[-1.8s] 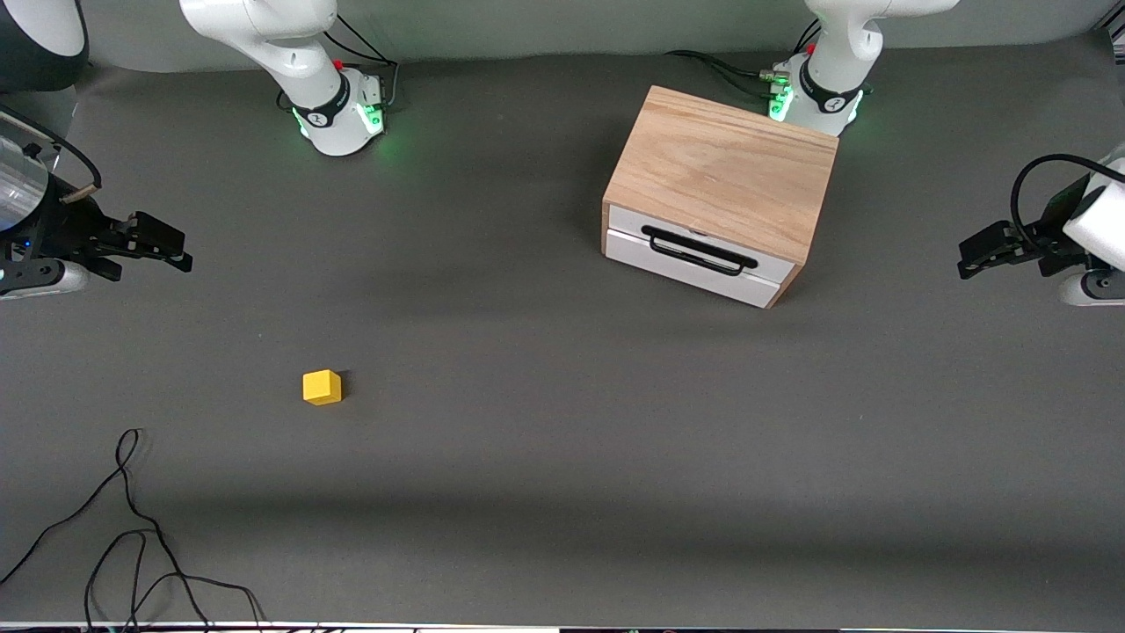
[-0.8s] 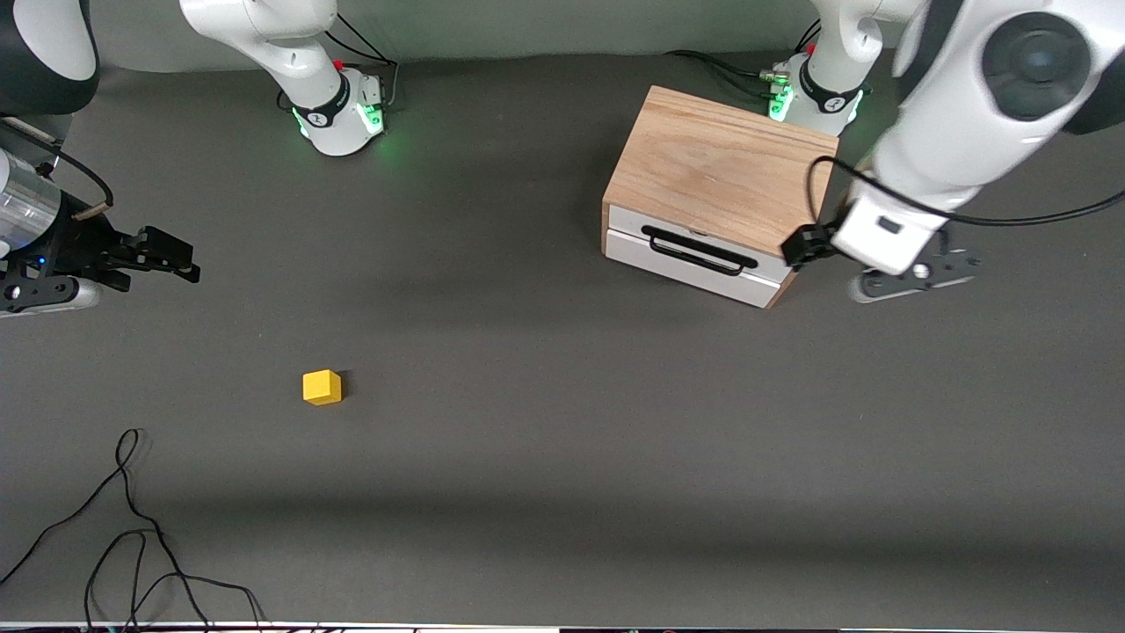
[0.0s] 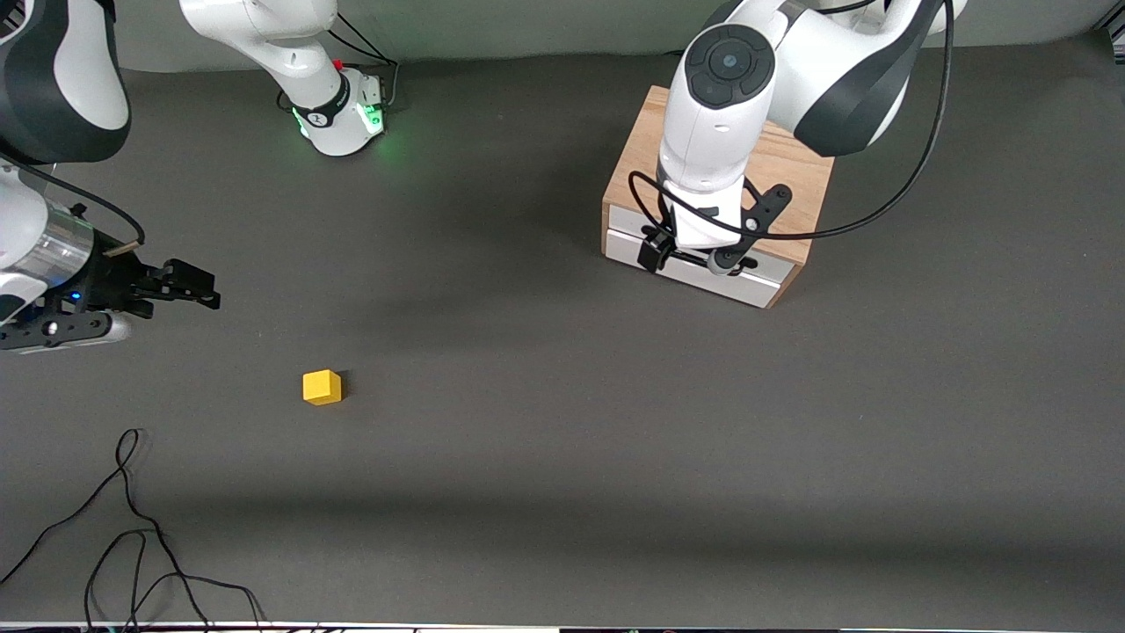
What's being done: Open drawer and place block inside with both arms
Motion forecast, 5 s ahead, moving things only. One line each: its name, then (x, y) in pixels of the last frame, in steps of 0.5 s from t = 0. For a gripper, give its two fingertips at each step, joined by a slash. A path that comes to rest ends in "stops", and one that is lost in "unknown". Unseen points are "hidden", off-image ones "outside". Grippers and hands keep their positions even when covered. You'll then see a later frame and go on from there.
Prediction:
white-fronted wooden drawer with black handle: (717, 209) (717, 209) (717, 209) (717, 209) (717, 209) (717, 209) (717, 209) (717, 209) (716, 211) (713, 218) (707, 232)
robot's left gripper: (658, 264)/(697, 220) (693, 255)/(727, 205) (691, 278)/(720, 230) (676, 301)/(700, 254) (671, 305)/(694, 260) (670, 304)/(692, 259) (672, 296)/(695, 251) (672, 297)/(694, 252) (670, 304)/(692, 259) (666, 318)/(687, 274) (657, 334)/(678, 290)
robot's right gripper: (154, 311)/(215, 303) (163, 316)/(225, 307) (184, 327)/(242, 318) (185, 328)/(243, 320) (192, 335)/(249, 327) (197, 345)/(254, 337) (204, 348)/(261, 339) (201, 347)/(258, 339) (212, 363)/(267, 355) (239, 389)/(291, 382) (275, 399)/(322, 393)

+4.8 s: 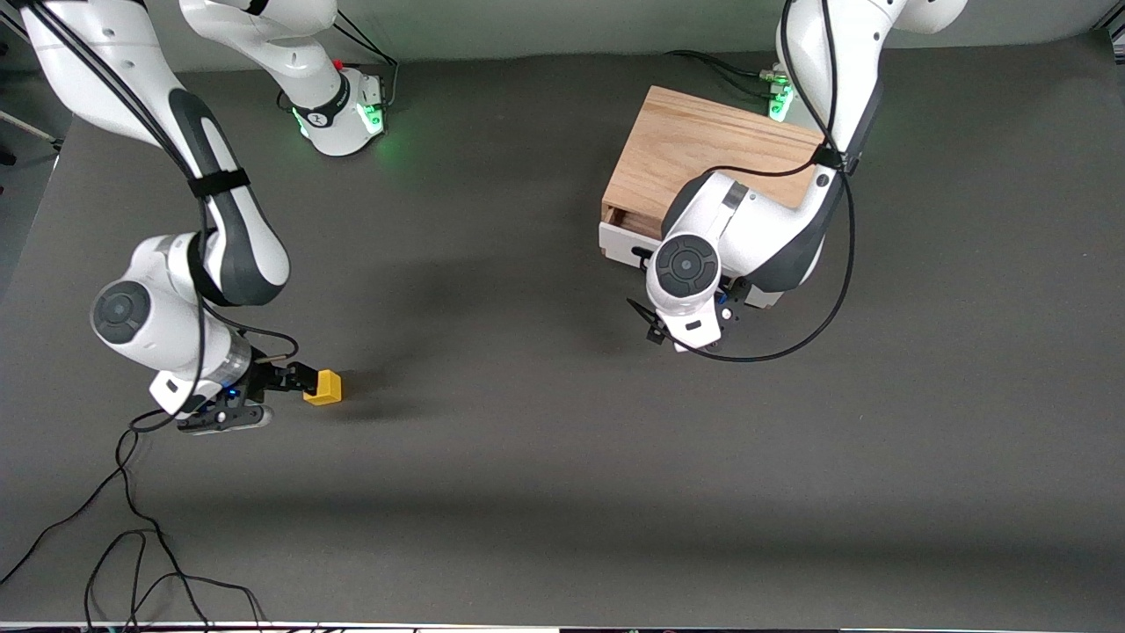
yellow block: (322, 387) (322, 387) (322, 387) (315, 391) (324, 388) (363, 369) (451, 335) (561, 296) (638, 267) (652, 283) (652, 283)
white-fronted wooden drawer with black handle: (710, 227) (703, 241) (692, 265) (683, 284) (678, 292) stops
robot's left gripper: (660, 327)/(682, 283) (653, 342)/(675, 298) (642, 369)/(663, 324) (629, 392)/(651, 348) (625, 407)/(648, 362) (668, 442)/(692, 393) (807, 405)/(854, 364) (928, 345)/(990, 324) (953, 300)/(1020, 290) (963, 279)/(1033, 273) (957, 272)/(1029, 270)
robot's right gripper: (264, 397)/(313, 391) (295, 396)/(340, 389) (302, 392)/(341, 386) (307, 396)/(333, 391) (279, 404)/(308, 398) (307, 385)/(340, 382) (444, 328)/(476, 333) (558, 292)/(589, 299) (619, 270)/(650, 275) (636, 282)/(664, 287) (636, 282)/(665, 287)

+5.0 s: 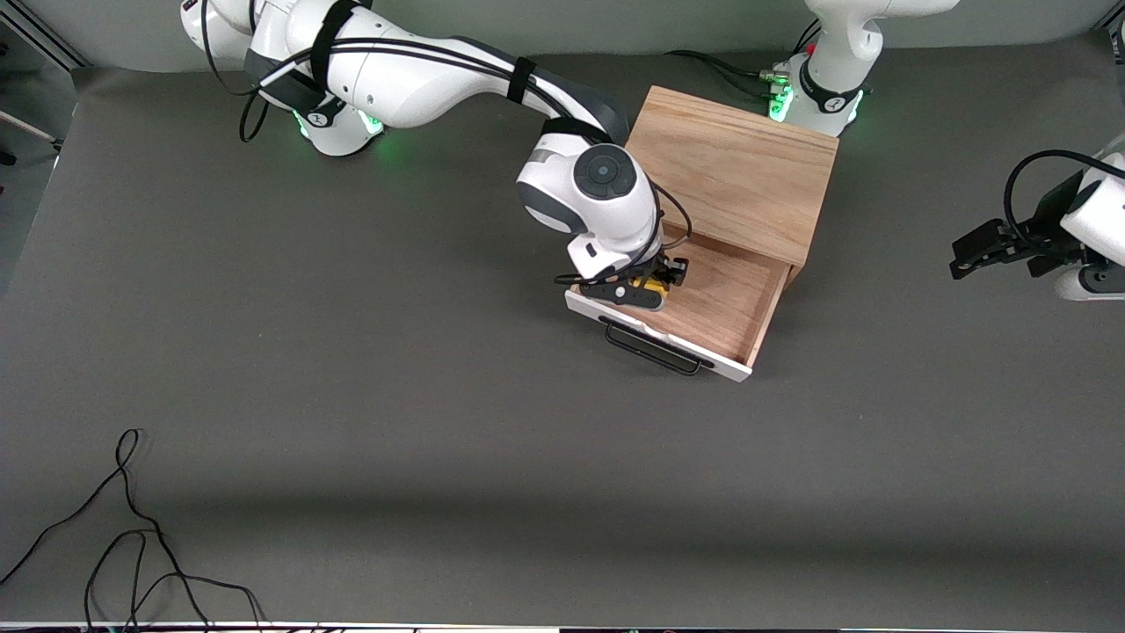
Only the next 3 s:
robot's right gripper: (637, 281)/(665, 286) (630, 278)/(679, 287) (582, 302)/(634, 318) (446, 343)/(501, 357) (258, 346)/(316, 355) (118, 298)/(179, 304) (119, 280)/(183, 277)

